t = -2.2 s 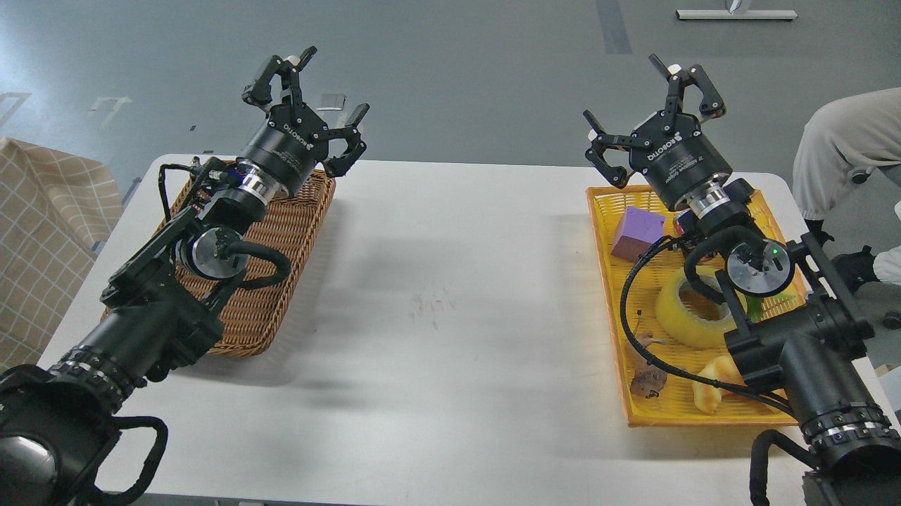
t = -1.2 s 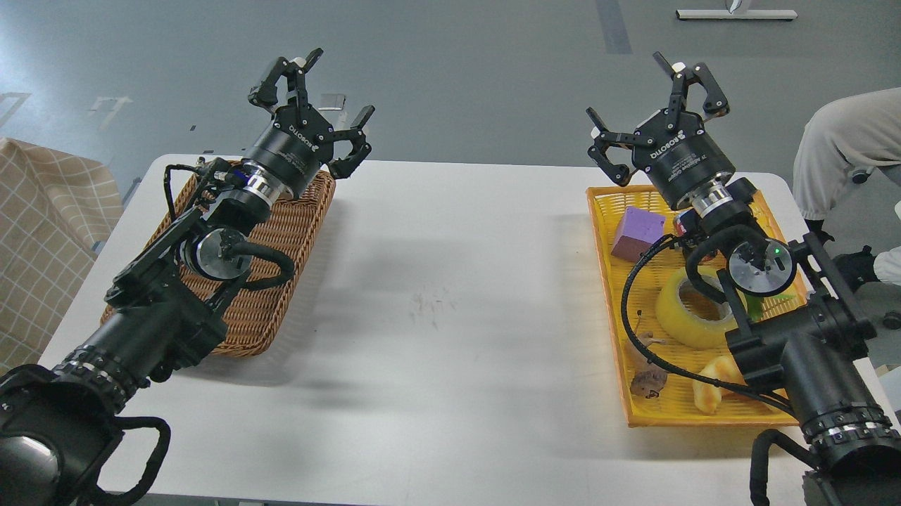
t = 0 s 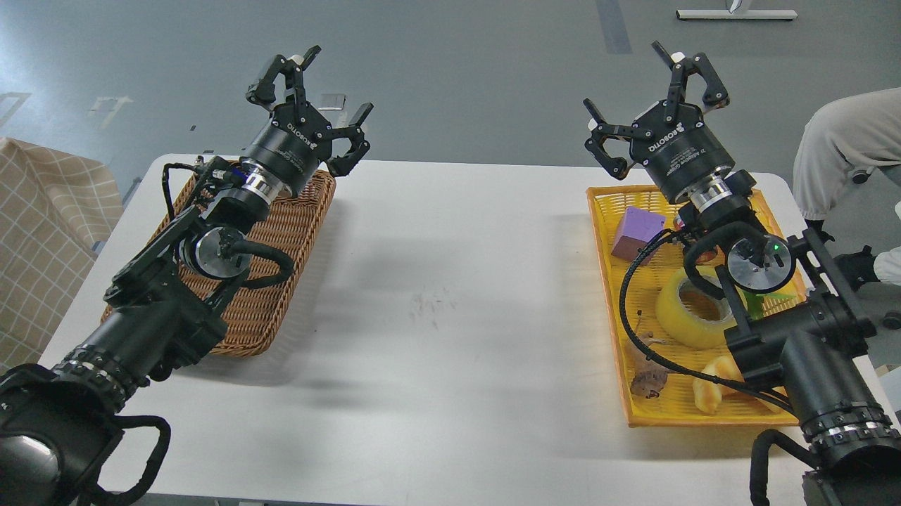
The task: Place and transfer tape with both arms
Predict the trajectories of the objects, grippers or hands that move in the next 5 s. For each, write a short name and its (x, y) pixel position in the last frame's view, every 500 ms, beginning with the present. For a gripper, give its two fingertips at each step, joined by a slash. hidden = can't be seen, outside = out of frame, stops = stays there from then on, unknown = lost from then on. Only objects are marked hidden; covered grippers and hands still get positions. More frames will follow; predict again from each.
robot's right gripper: (656, 45)/(592, 96) (655, 48)/(591, 99) (610, 72)/(556, 128) (594, 115)/(594, 172) (675, 155)/(713, 184) (725, 196)/(776, 211) (726, 251)/(778, 262) (718, 283)/(763, 290) (715, 301)/(750, 307) (712, 305)/(734, 310) (723, 297)/(723, 297)

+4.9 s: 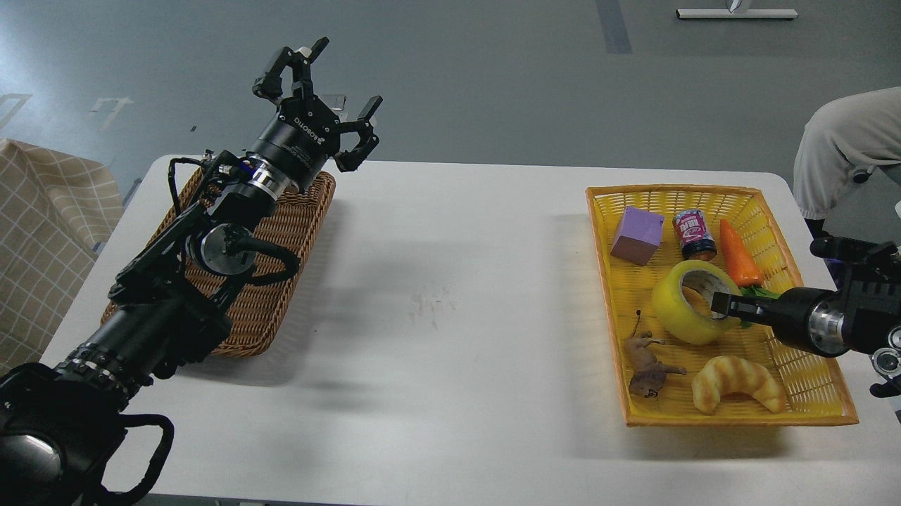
yellow tape roll: (695, 302) (693, 246) (612, 217) (528, 226) (482, 256) (465, 277) stops
robot's right gripper: (722, 303)/(722, 303) (720, 242)/(720, 242) (641, 188)/(641, 188) (547, 220)/(547, 220) (499, 255)/(499, 255) (486, 270)/(486, 270) (486, 273)/(497, 271) (467, 272)/(515, 266) (495, 231)/(544, 229) (546, 96)/(584, 127) outside/(634, 59)

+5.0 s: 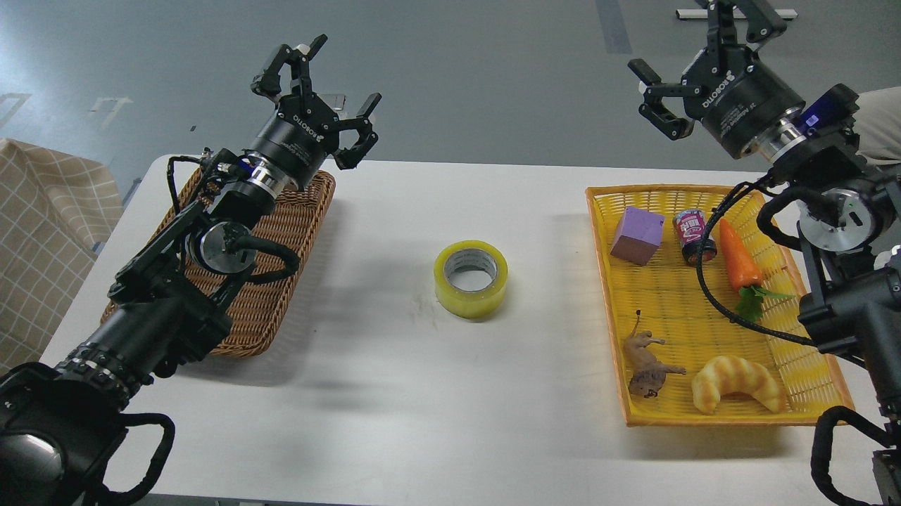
robot's left gripper: (321, 40)/(372, 92) (322, 40)/(372, 92) (331, 47)/(379, 100) (333, 43)/(380, 97) (338, 46)/(382, 101) (397, 38)/(418, 97) (463, 105)/(442, 138) (485, 171)/(443, 157) (477, 241)/(438, 207) (468, 259)/(428, 227) (461, 263)/(419, 235)
robot's right gripper: outside/(635, 57) outside/(599, 32) (666, 13)/(596, 71) (675, 15)/(604, 72) (677, 19)/(605, 75) (677, 22)/(605, 77) (697, 43)/(625, 94) (723, 82)/(651, 125) (723, 91)/(651, 132) (724, 101)/(653, 141) (726, 106)/(655, 145)

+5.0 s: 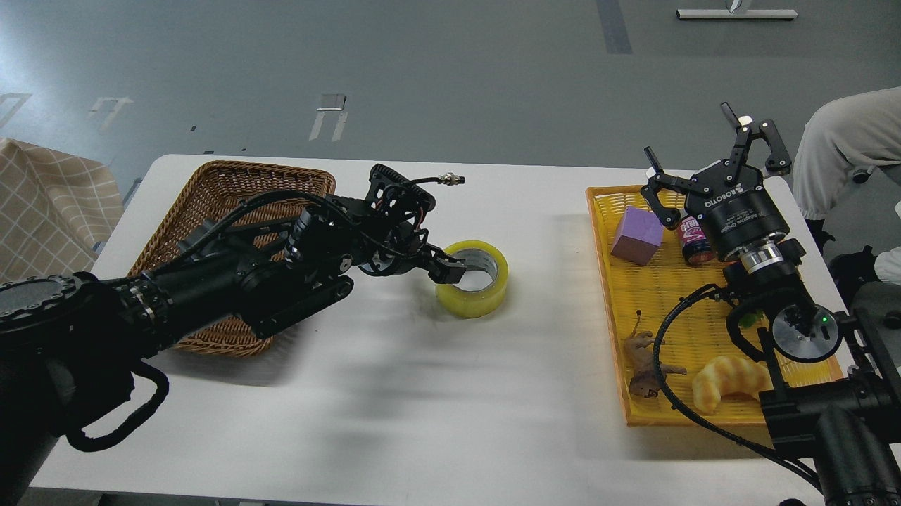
yellow tape roll: (472, 278) (472, 278) (474, 274) (480, 232) (400, 172) (306, 178) (234, 221) (220, 255) (217, 266) stops
robot's left gripper: (461, 263)/(420, 236) (462, 267)/(436, 251) (450, 266)/(450, 266) (465, 209)/(465, 209) (386, 151)/(386, 151) (271, 146)/(271, 146) (203, 211)/(203, 211) (197, 243)/(197, 243) (210, 249)/(171, 240) (222, 185)/(179, 186) (278, 15)/(251, 58)
robot's right gripper: (726, 106)/(655, 145) (726, 107)/(655, 146) (730, 107)/(658, 145) (730, 106)/(658, 144) (732, 102)/(660, 141) (733, 97)/(660, 136) (731, 96)/(659, 135) (732, 97)/(659, 136) (732, 97)/(659, 136) (732, 94)/(659, 134) (736, 74)/(661, 115)

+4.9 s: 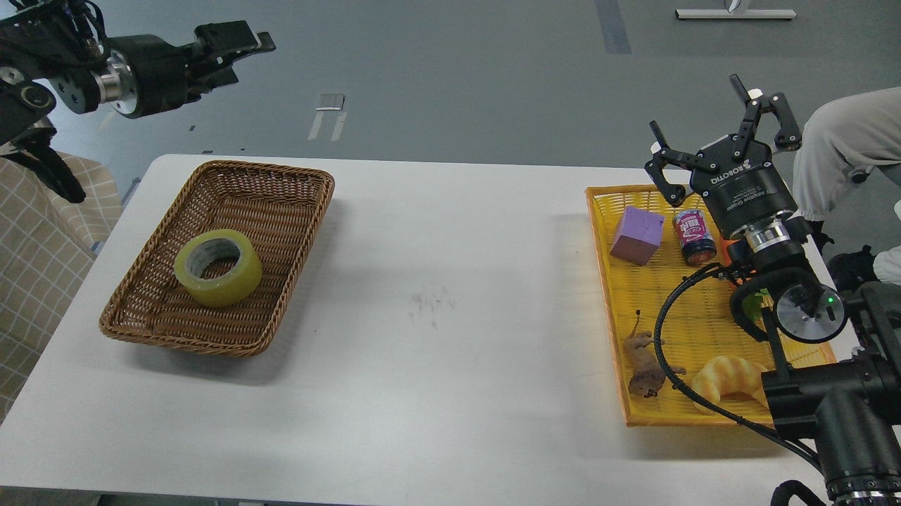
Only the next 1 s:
robot's left gripper: (268, 37)/(234, 72) outside/(309, 0) outside/(353, 35)
robot's right gripper: (735, 77)/(660, 118) (753, 27)/(673, 76) outside/(666, 48)

